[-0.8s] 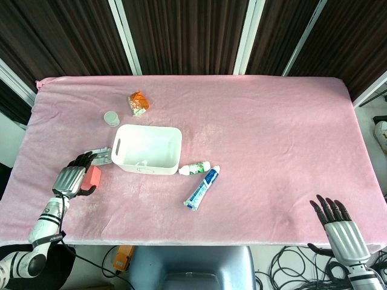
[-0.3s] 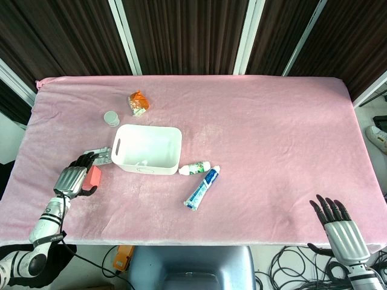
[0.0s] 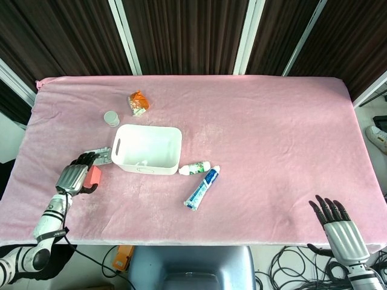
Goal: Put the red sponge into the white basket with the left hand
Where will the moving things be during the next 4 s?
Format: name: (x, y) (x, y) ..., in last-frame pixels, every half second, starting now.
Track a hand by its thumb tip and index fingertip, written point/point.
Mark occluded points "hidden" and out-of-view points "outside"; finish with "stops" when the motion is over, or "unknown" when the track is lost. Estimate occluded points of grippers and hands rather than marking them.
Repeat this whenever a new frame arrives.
red sponge: (91, 178) (90, 178) (88, 176) (85, 159) (127, 154) (152, 148) (157, 151) (157, 157) (157, 157)
left robot hand: (97, 184)/(99, 155) (95, 179)/(97, 170) (93, 178)/(95, 170) (90, 163)/(92, 154) (132, 157)/(135, 146) (157, 151)/(160, 133) (163, 152)/(163, 122) (152, 158)/(152, 123) (102, 179)/(102, 145)

